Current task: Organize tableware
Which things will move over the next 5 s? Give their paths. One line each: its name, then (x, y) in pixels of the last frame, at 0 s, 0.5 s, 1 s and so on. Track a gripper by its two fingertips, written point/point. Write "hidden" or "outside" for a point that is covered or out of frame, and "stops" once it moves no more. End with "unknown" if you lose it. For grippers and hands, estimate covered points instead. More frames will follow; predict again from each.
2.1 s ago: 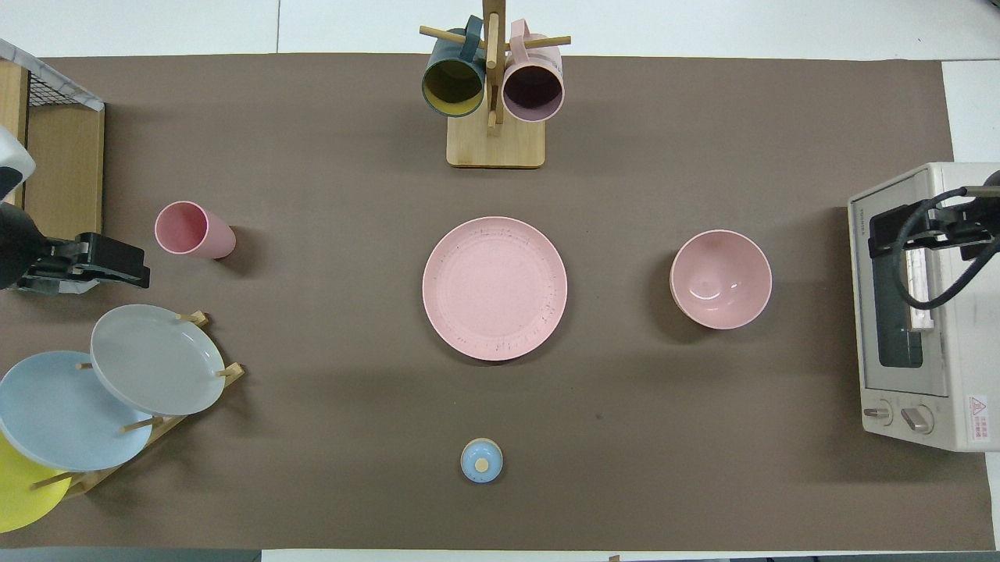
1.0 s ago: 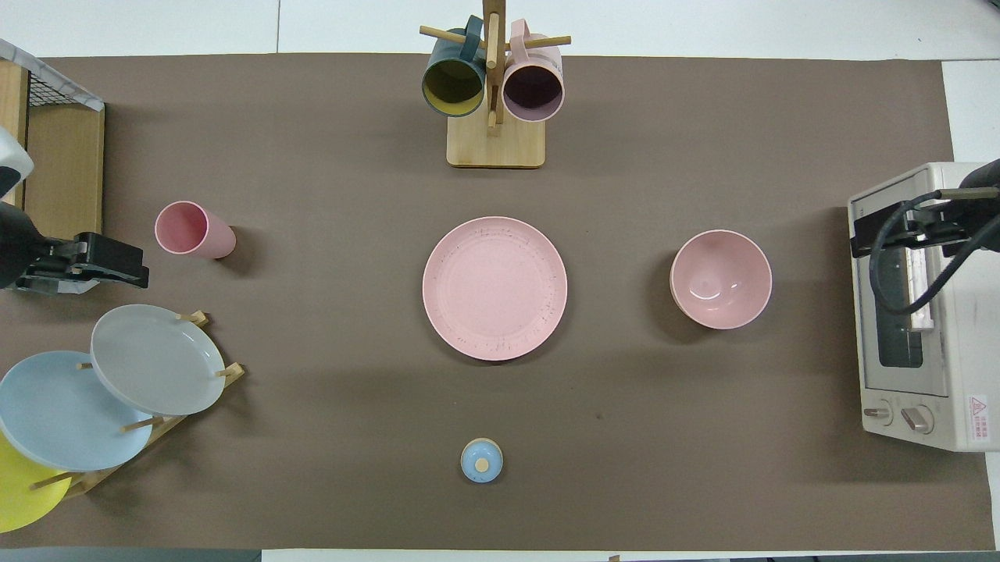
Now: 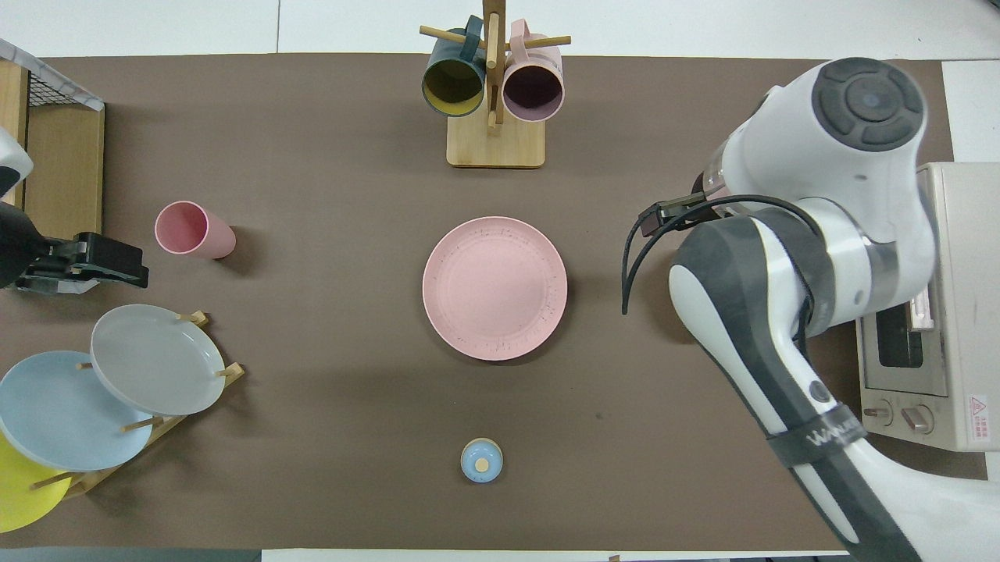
pink bowl: hidden hidden hidden hidden hidden hidden (523, 279) (503, 288) (495, 293) stops
robot's right gripper: (697, 223)/(634, 236) (693, 256)/(634, 263) (695, 281)/(646, 285) (672, 285)/(668, 286) (627, 280)/(624, 280) (491, 276)/(488, 276) (466, 275)/(463, 275) (454, 293)/(452, 293) (453, 293)/(445, 293) (519, 253)/(460, 250) (771, 206)/(690, 206)

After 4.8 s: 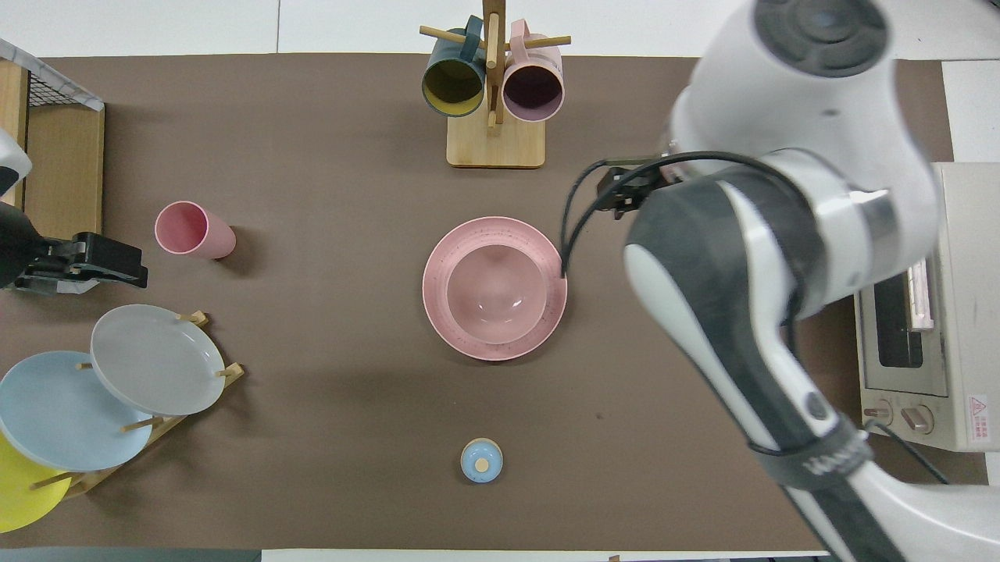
pink cup: (194, 231) (194, 231) (194, 231) (194, 231) (194, 231) (194, 231) (194, 231) (192, 233) (204, 230) (276, 223) (396, 250)
robot's left gripper: (137, 276)/(53, 283) (137, 276)/(53, 283) (137, 276)/(53, 283) (129, 276)/(45, 284) (162, 245)/(90, 256) (226, 225)/(168, 235) (234, 226)/(179, 235) (221, 240)/(214, 241) (208, 212)/(204, 213) (420, 231)/(416, 233) (496, 251)/(492, 253)
robot's right gripper: (691, 212)/(616, 211) (894, 234)/(806, 235) (923, 272)/(840, 271) (953, 276)/(871, 273) (970, 266)/(886, 263) stops

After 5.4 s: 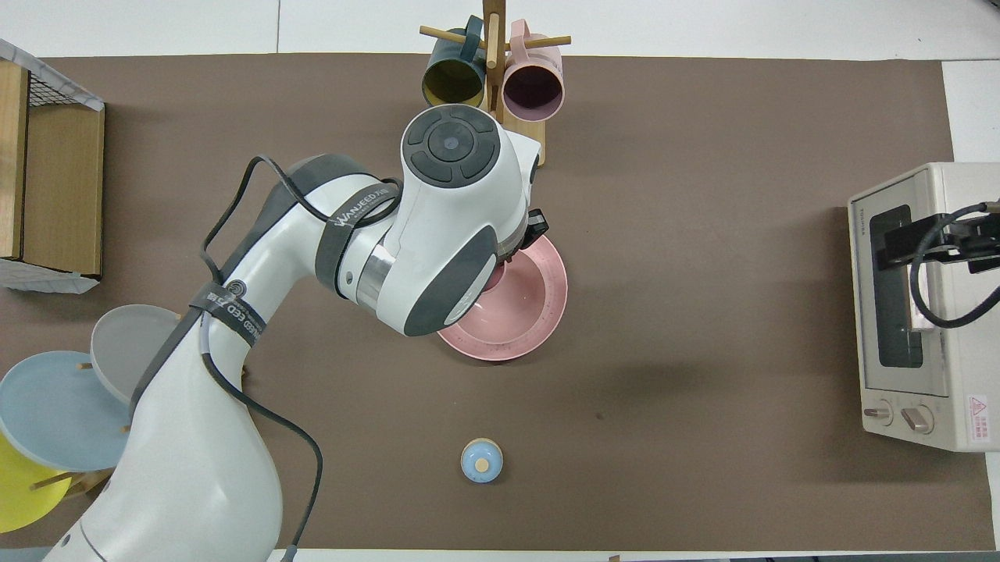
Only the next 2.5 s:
robot's left gripper: (504, 259)/(500, 261) (510, 272)/(507, 274) (523, 259)/(487, 278) (347, 209)/(277, 236) (171, 253)/(92, 266) (171, 290)/(89, 301)

